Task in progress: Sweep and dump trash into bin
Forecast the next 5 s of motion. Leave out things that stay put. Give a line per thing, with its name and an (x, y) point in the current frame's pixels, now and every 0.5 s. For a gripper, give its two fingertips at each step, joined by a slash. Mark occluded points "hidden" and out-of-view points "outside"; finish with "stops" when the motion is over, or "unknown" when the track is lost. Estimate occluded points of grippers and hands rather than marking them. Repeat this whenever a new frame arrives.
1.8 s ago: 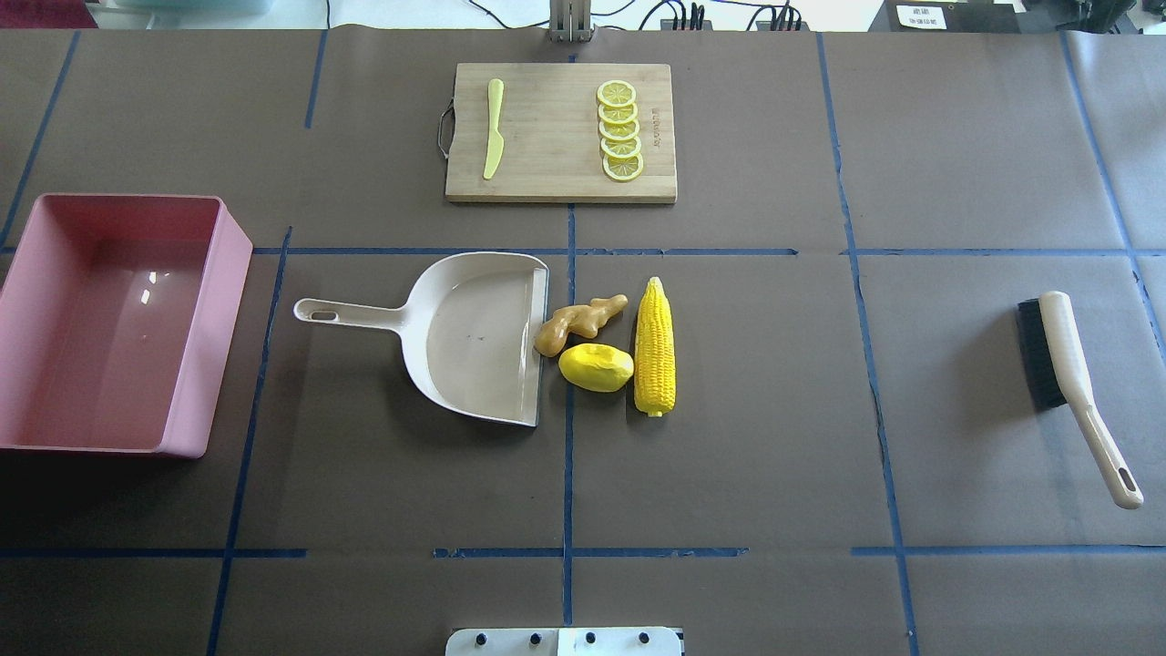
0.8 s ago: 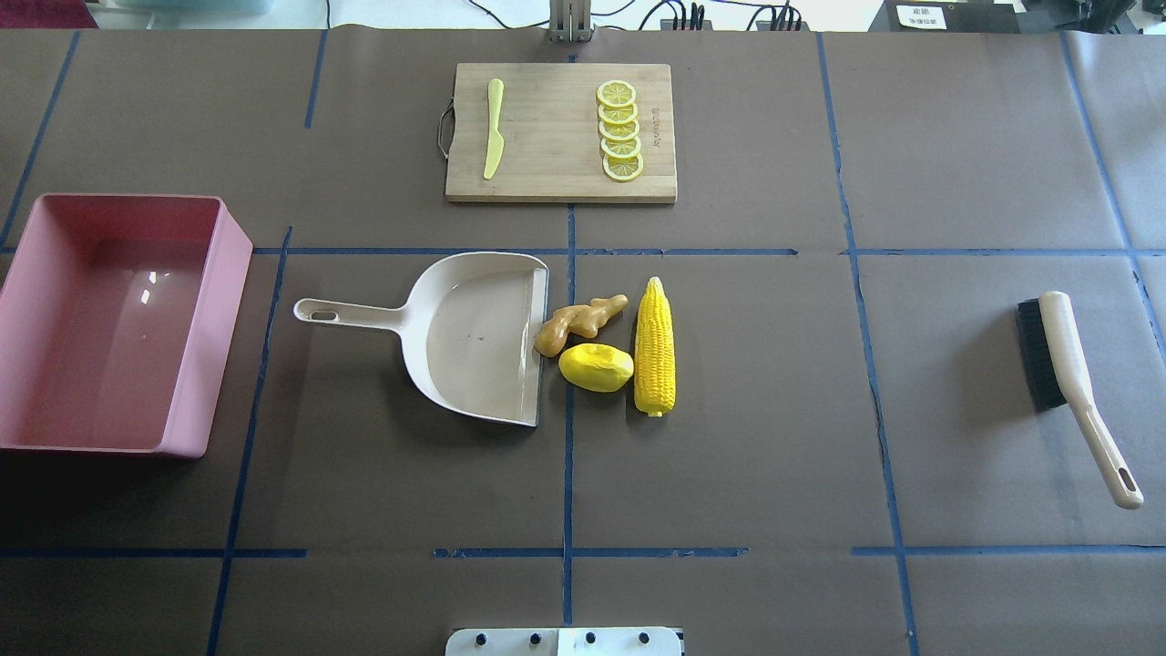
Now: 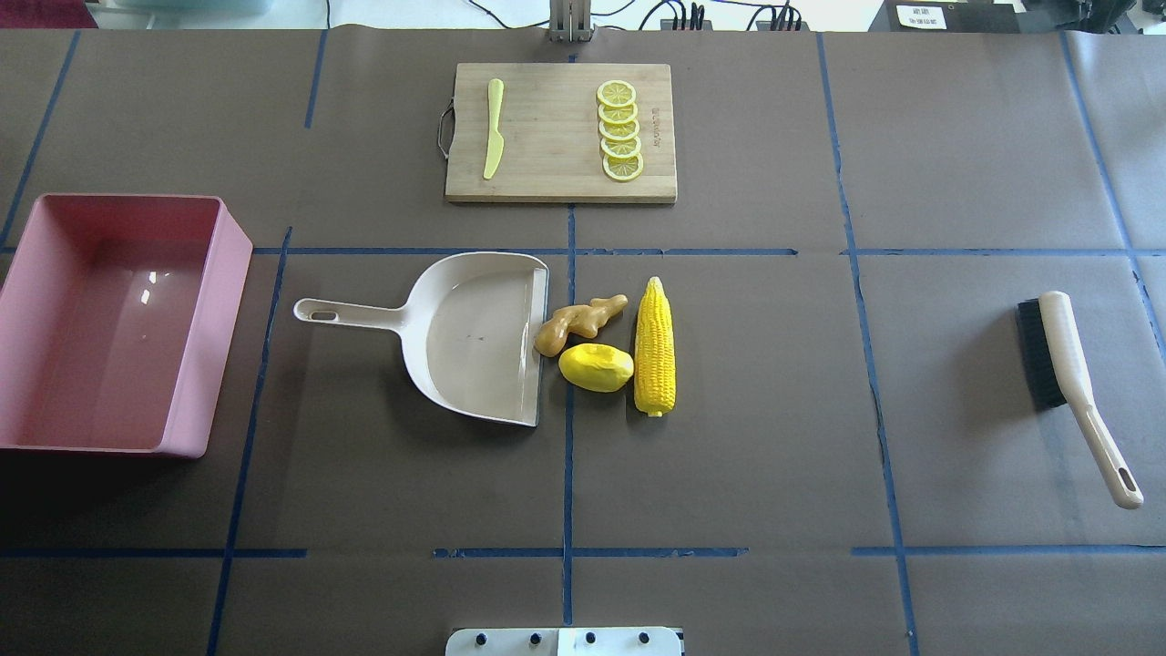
beige brush with black bristles: (1071, 381) (1071, 381) (1071, 381) (1071, 381) (1071, 381) (1071, 381) (1071, 381) (1071, 381) (1071, 381) (1071, 379) (1043, 370)
robot's left gripper: outside outside outside (83, 132)/(124, 166) (196, 168)/(229, 208) (244, 183)/(271, 227) (258, 189)/(285, 234) (260, 190)/(285, 234) (260, 189)/(285, 235) (261, 189)/(285, 234) (276, 202)/(298, 249)
robot's right gripper: outside outside outside outside (1156, 253)/outside (1062, 316)/(1134, 327) (1058, 394)/(1131, 407) (1054, 435)/(1127, 446) (1062, 446)/(1107, 452) (1063, 452)/(1083, 454) (1031, 441)/(1051, 443)

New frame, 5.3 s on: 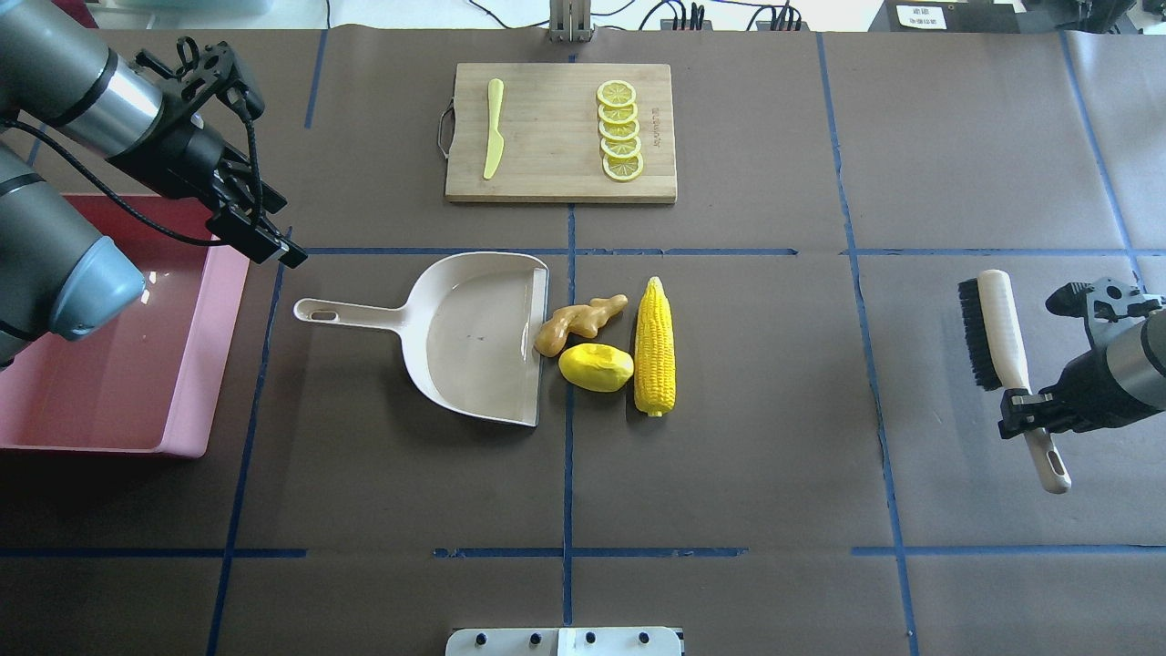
beige brush with black bristles: (1008, 361) (963, 338) (942, 319) (936, 315) (936, 314) (937, 312) (938, 309) (935, 308) (897, 323) (847, 342) (790, 362)
robot's left gripper: (292, 214)/(306, 266) (336, 257)/(340, 319) (362, 281)/(359, 343) (371, 297)/(366, 358) (369, 288)/(364, 349) (367, 293)/(363, 350) (367, 307)/(364, 346) (368, 317)/(366, 338) stops
robot's right gripper: (985, 431)/(1005, 432) (939, 400)/(960, 402) (927, 389)/(949, 391) (924, 389)/(945, 392) (923, 389)/(945, 391) (926, 385)/(947, 387) (927, 384)/(948, 386) (923, 383)/(944, 386) (901, 388)/(923, 390) (828, 419)/(850, 418) (770, 442)/(792, 439)

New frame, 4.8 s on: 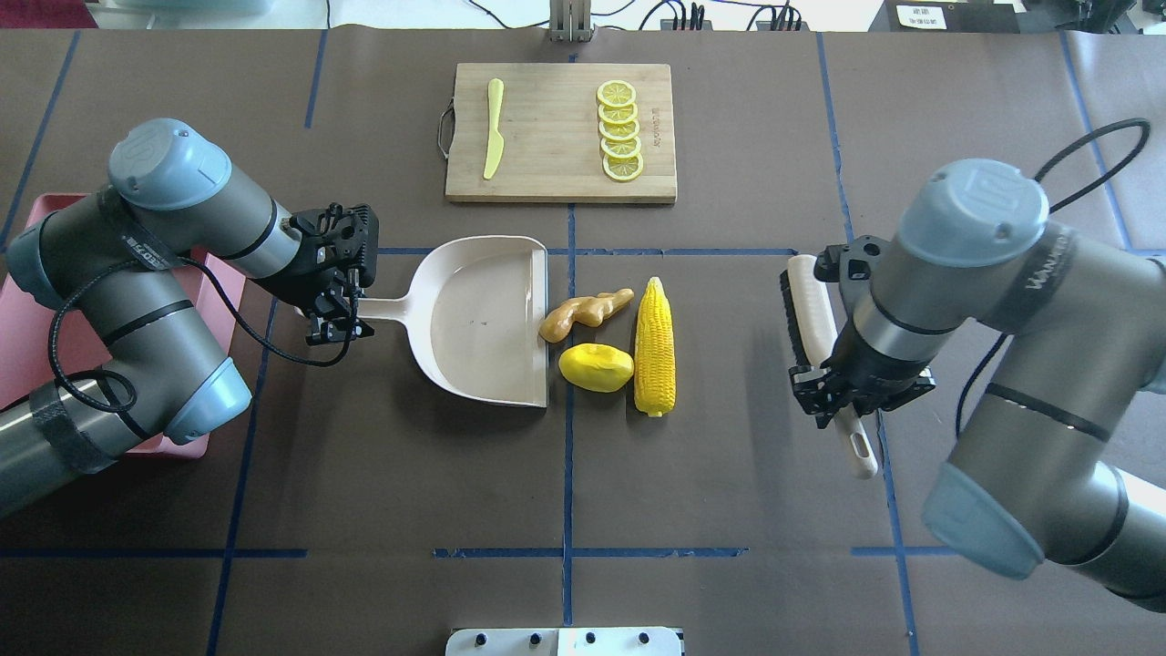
beige dustpan: (457, 319) (459, 321) (459, 320) (459, 319) (463, 322) (466, 323) (467, 323) (468, 324) (470, 326) (471, 330) (474, 337)
beige brush with black bristles: (822, 350) (758, 374) (736, 387) (723, 395) (718, 395) (673, 390) (640, 384) (572, 377) (542, 381) (531, 373) (548, 346)
ginger root: (585, 313) (586, 313) (588, 314) (588, 315) (588, 315) (581, 309) (568, 304) (510, 304) (485, 299) stops
yellow oval toy potato: (596, 366) (596, 366) (596, 366) (596, 366) (596, 366) (576, 366) (556, 366) (499, 368) (475, 358) (466, 357) (467, 363)
yellow corn cob: (654, 350) (654, 350) (654, 350) (654, 350) (654, 350) (632, 349) (609, 346) (546, 344) (519, 344) (506, 346) (507, 352)
robot's right gripper: (791, 435)/(814, 433) (747, 450)/(769, 447) (728, 470)/(749, 467) (724, 472)/(745, 468) (720, 471)/(741, 468) (678, 465)/(698, 462) (636, 457)/(656, 454) (588, 449)/(609, 446) (554, 457)/(575, 453) (535, 453)/(556, 449) (541, 422)/(562, 419)

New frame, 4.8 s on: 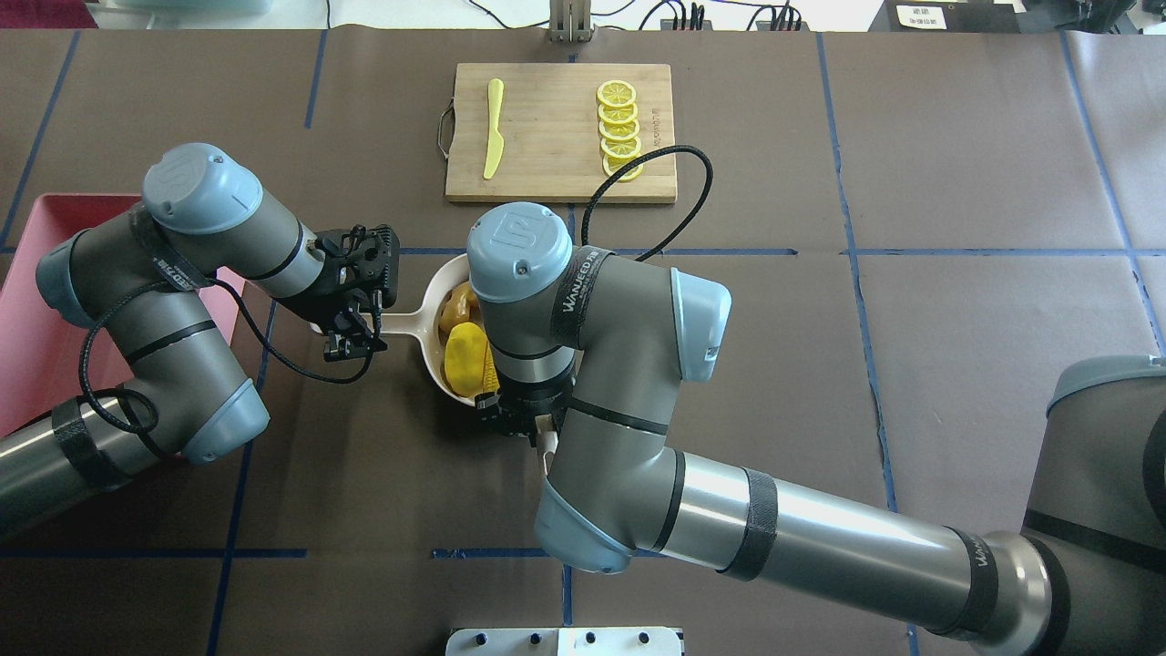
beige dustpan: (472, 333) (475, 341) (479, 348) (483, 358) (487, 371) (493, 376) (501, 359) (487, 305) (379, 221) (230, 171) (124, 163)
beige brush with black bristles: (532, 364) (565, 328) (599, 291) (627, 270) (648, 266) (661, 264) (669, 264) (699, 261) (831, 289) (880, 275) (882, 273)
ginger root: (477, 299) (480, 305) (483, 310) (487, 320) (492, 333) (497, 338) (505, 319) (491, 267) (388, 187) (249, 132) (140, 123)
yellow oval toy potato: (466, 359) (469, 368) (471, 376) (474, 387) (478, 398) (482, 404) (491, 387) (480, 336) (368, 256) (224, 208) (120, 206)
yellow corn cob: (505, 348) (509, 357) (513, 365) (518, 376) (521, 389) (528, 394) (539, 377) (533, 322) (430, 235) (293, 176) (194, 165)
robot's left gripper: (383, 324)/(382, 345) (384, 327)/(382, 349) (385, 329)/(383, 351) (394, 350)/(390, 371) (398, 358)/(394, 379) (403, 357)/(398, 378) (413, 339)/(409, 361) (375, 280)/(372, 302) (286, 231)/(282, 253) (129, 191)/(124, 214) (8, 202)/(6, 226)
robot's right gripper: (533, 441)/(554, 438) (550, 397)/(571, 395) (579, 356)/(601, 356) (627, 345)/(649, 345) (646, 341)/(669, 341) (657, 342)/(680, 341) (662, 341)/(684, 340) (723, 342)/(745, 343) (820, 369)/(843, 369) (872, 357)/(895, 357) (874, 356)/(897, 356)

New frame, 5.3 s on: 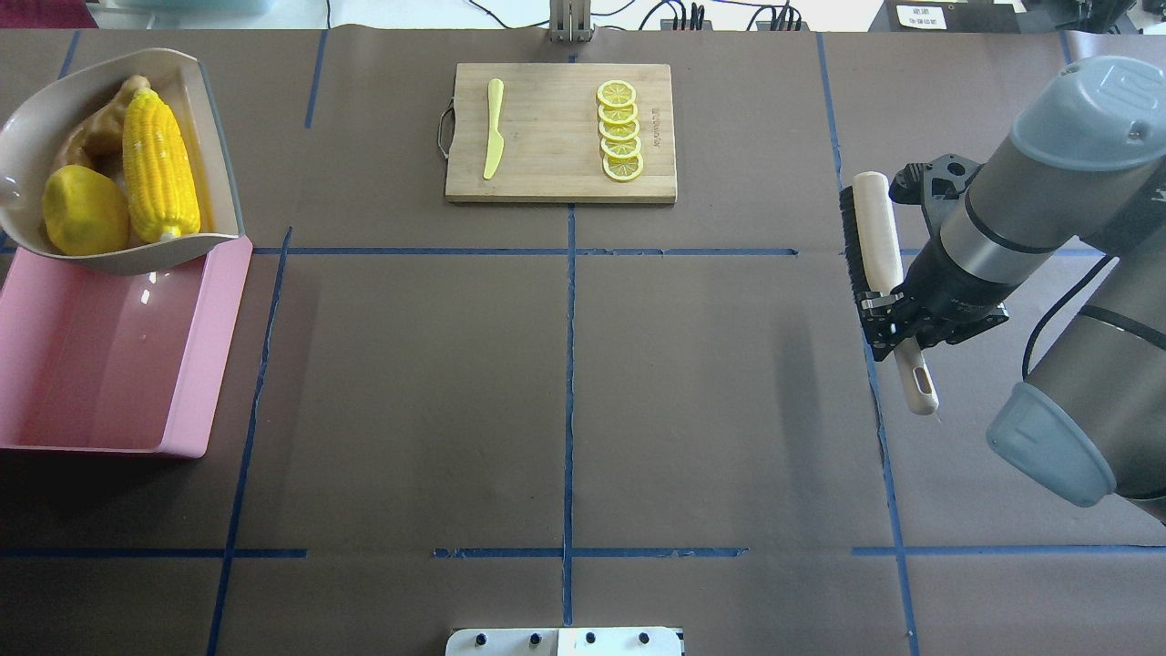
beige dustpan: (91, 166) (13, 210) (1, 225) (0, 236) (0, 243) (0, 246) hidden hidden hidden hidden hidden
ginger root: (100, 128) (11, 160) hidden hidden hidden hidden hidden (166, 282) stops
yellow oval toy potato: (84, 211) (9, 264) hidden hidden hidden hidden hidden (144, 337) (134, 321) (128, 310) (128, 310)
yellow corn cob: (160, 168) (62, 208) (19, 230) (0, 247) (0, 258) (0, 266) (51, 290) (166, 392) stops

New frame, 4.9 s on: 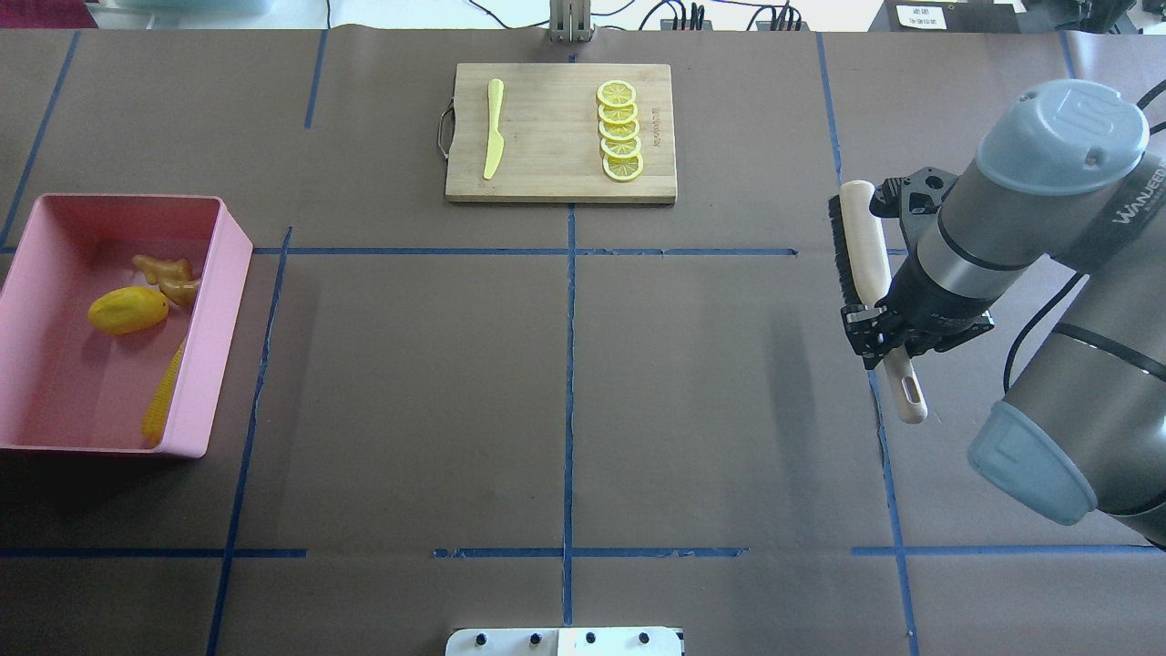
beige dustpan: hidden (0, 171) (103, 209) (210, 245) (254, 254) (262, 254) (281, 263) (322, 287) (385, 298) (435, 315) (455, 342)
beige brush with black bristles: (871, 282) (920, 299) (985, 327) (1043, 354) (1059, 372) (1056, 383) (1049, 393) stops
robot's left gripper: outside outside outside (73, 239)/(76, 270) (119, 251)/(122, 282) (123, 251)/(126, 282) (145, 254)/(147, 284) (193, 274)/(193, 304) (276, 285)/(273, 311) (344, 304)/(343, 327) (371, 341)/(369, 364)
robot's right gripper: (867, 365)/(890, 364) (907, 377)/(930, 375) (998, 407)/(1022, 406) (1036, 430)/(1059, 430) (1055, 447)/(1077, 447) (1054, 456)/(1075, 456) (1047, 461)/(1082, 461) (1036, 441)/(1111, 445) (1065, 393)/(1142, 402) (1078, 365)/(1155, 375) (1075, 358)/(1153, 369)

